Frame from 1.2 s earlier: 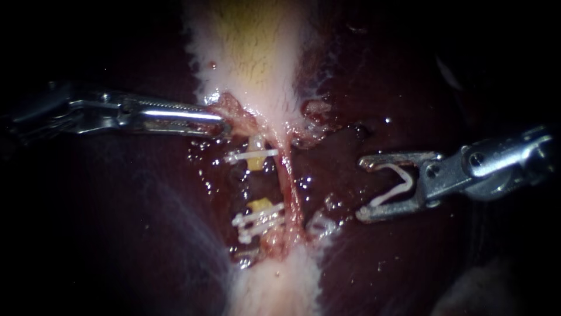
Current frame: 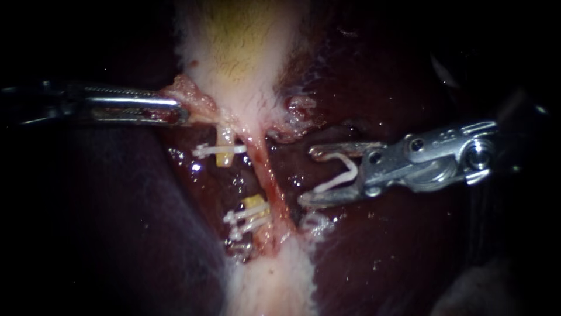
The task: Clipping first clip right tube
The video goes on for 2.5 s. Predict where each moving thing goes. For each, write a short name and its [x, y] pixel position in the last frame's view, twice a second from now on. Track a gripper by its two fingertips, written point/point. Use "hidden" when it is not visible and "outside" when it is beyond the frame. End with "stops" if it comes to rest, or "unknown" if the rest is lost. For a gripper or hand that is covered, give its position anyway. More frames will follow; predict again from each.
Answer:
white surgical clip: [337, 171] [288, 178] [264, 194] [259, 209] [260, 221] [261, 234]
red tissue tube: [270, 183] [266, 181] [259, 182] [256, 184] [258, 186] [260, 189]
right gripper: [310, 151]/[300, 200] [265, 156]/[254, 205] [236, 175]/[230, 218] [228, 196]/[225, 230] [230, 213]/[227, 239] [232, 230]/[230, 248]

